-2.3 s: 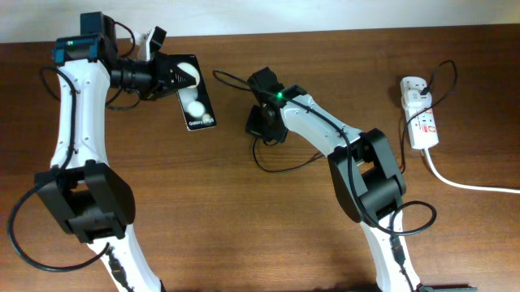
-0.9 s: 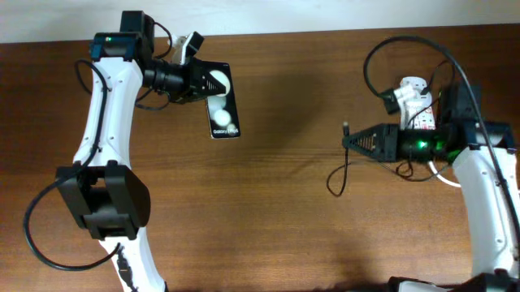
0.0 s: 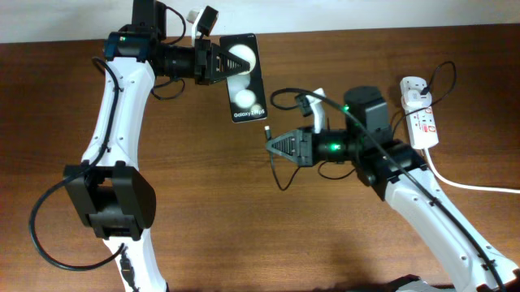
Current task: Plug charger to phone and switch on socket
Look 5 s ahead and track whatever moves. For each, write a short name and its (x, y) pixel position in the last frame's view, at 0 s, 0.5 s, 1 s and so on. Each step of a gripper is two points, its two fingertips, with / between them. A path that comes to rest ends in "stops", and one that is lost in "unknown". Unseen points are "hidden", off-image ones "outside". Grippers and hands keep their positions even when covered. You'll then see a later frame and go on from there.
black Galaxy phone: (243, 78) (245, 75) (253, 79) (252, 79) stops
black charger cable plug: (268, 136) (258, 134) stops
robot's left gripper: (248, 65)/(248, 65) (250, 62)/(250, 62) (257, 66)/(257, 65) stops
robot's right gripper: (269, 145)/(269, 145) (257, 143)/(257, 143) (258, 141)/(258, 141) (260, 145)/(260, 145) (260, 145)/(260, 144) (259, 143)/(259, 143) stops

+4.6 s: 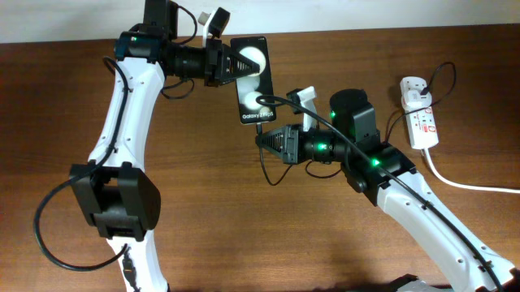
black Galaxy phone: (253, 80) (251, 84) (252, 86) (253, 87) (248, 96) (245, 111) (243, 127) (242, 138) (243, 143) stops
black charger cable plug: (259, 131) (257, 135) (258, 136) (258, 137) (250, 144) (247, 154) (245, 166) (245, 174) (247, 177) stops
robot's left gripper: (258, 68)/(259, 67) (257, 71)/(257, 71) (257, 73)/(257, 73) (258, 74)/(258, 74) (253, 82)/(254, 81) (252, 103)/(252, 103) (248, 117)/(249, 117) (246, 132)/(247, 132) (246, 138)/(247, 137) (240, 141)/(249, 136) (231, 139)/(242, 134)
robot's right gripper: (258, 140)/(259, 140) (257, 142)/(257, 142) (257, 145)/(257, 144) (256, 145)/(260, 144) (254, 148)/(264, 146) (258, 157)/(269, 155) (260, 160)/(271, 159) (261, 163)/(272, 161) stops

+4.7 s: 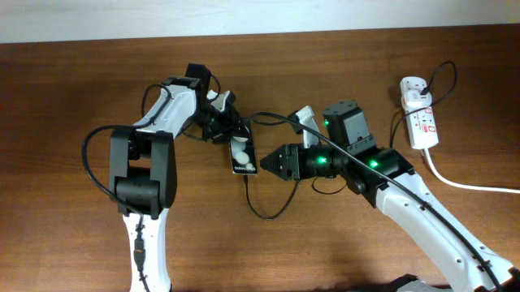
robot's left gripper: (239, 141)/(249, 136) (224, 137)/(237, 133) (193, 115)/(207, 112) (153, 80)/(189, 74) (147, 85)/(194, 77) stops
robot's right gripper: (263, 164)/(274, 162) (263, 164)/(274, 163) (267, 167)/(279, 165) (304, 144)/(317, 144) (412, 114)/(415, 115) (443, 104)/(443, 104) (449, 101)/(449, 102) (435, 109)/(435, 109) (431, 105)/(431, 105) (429, 107)/(429, 107) (426, 109)/(426, 109)

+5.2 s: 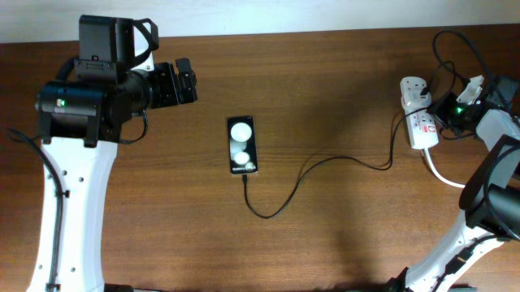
robot's right gripper: (426, 109)/(426, 109) (425, 110)/(425, 110) (444, 104)/(444, 104) (431, 108)/(432, 109) (427, 107)/(428, 107) (426, 108)/(426, 108) (425, 109)/(425, 109) (421, 113)/(421, 113) (460, 88)/(460, 88) (371, 96)/(372, 96) (402, 119)/(402, 119)

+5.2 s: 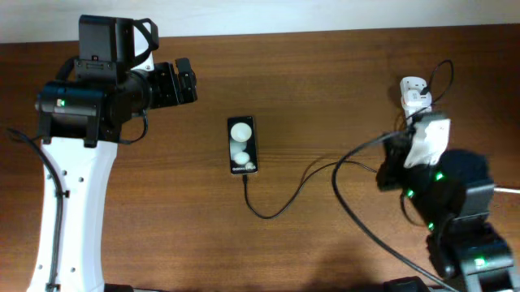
robot's left gripper: (147, 87)/(194, 78) (147, 87)/(194, 78) (147, 87)/(194, 78) (147, 87)/(194, 78) (147, 87)/(194, 78) (147, 87)/(194, 78) (147, 87)/(194, 78) (147, 87)/(194, 78) (127, 101)/(178, 92) (127, 202)/(171, 191) (127, 189)/(170, 182)
robot's right gripper: (386, 135)/(386, 135) (345, 155)/(383, 154) (351, 152)/(391, 153) (391, 157)/(435, 163) (384, 166)/(424, 172) (376, 171)/(415, 177) stops

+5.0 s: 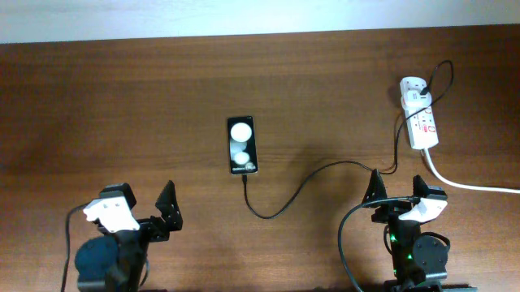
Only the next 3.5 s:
robot's left gripper: (127, 189)/(170, 182) (127, 179)/(174, 179) (131, 179)/(178, 181) (133, 181)/(178, 182) stops

